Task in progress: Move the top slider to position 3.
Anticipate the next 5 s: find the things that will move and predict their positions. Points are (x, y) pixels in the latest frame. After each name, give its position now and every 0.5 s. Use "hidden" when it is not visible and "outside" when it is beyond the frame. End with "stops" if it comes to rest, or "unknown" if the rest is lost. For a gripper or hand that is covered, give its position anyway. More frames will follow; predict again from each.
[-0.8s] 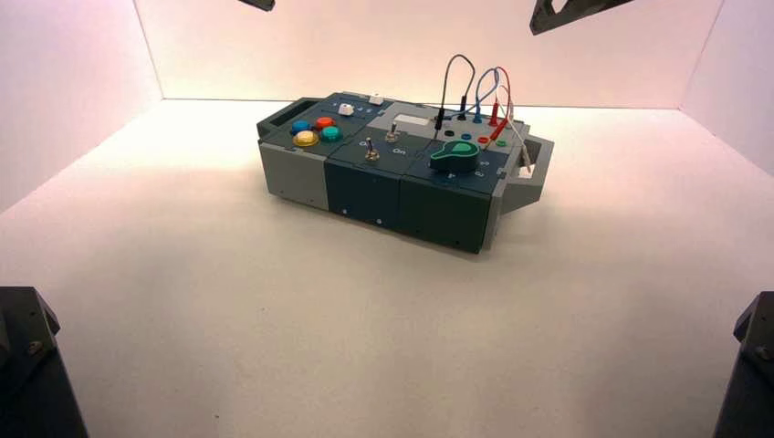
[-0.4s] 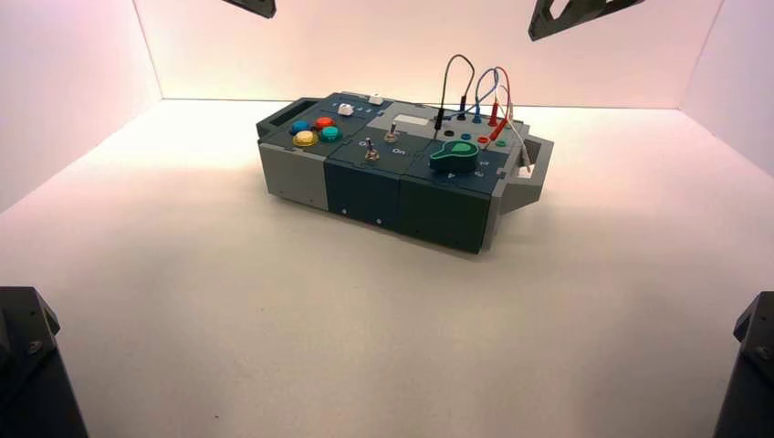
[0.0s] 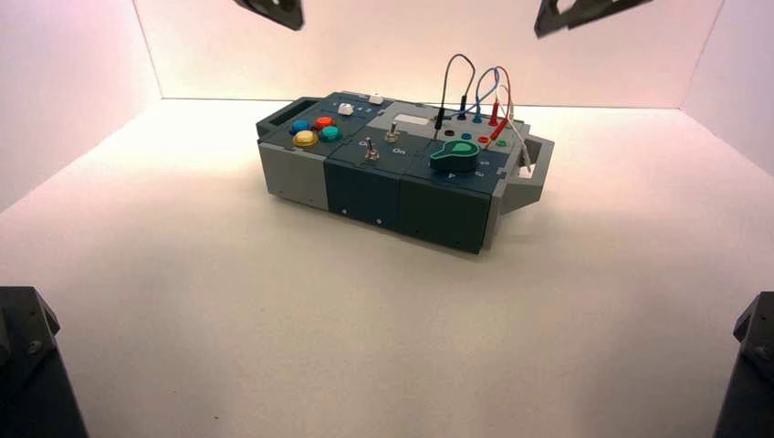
white slider knob: (376, 99) (376, 99) (376, 99) (376, 99) (376, 99) (376, 99) (374, 98) (370, 98) (366, 97) stops
robot's left gripper: (284, 9) (313, 4) (349, 37) (371, 55) (380, 72) (383, 79) (379, 83) (372, 83) (368, 84) (363, 85) (360, 85)
robot's right gripper: (574, 9) outside outside outside outside stops

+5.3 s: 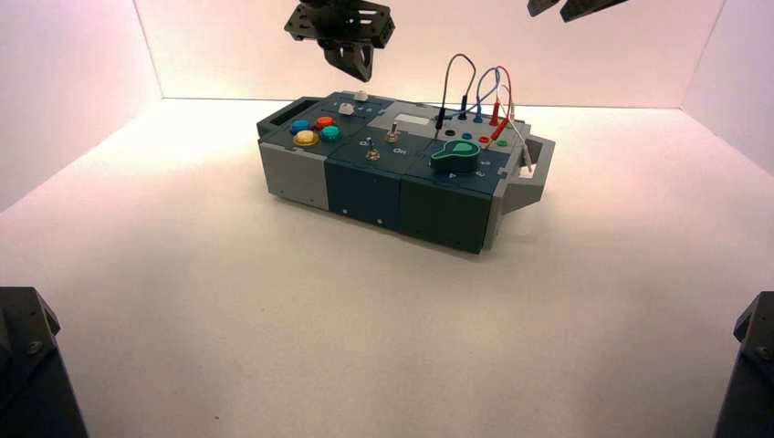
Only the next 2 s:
robot's left gripper: (361, 66) (361, 65) (356, 77) (338, 69) (336, 46)
robot's right gripper: outside outside outside (580, 6) (578, 8)

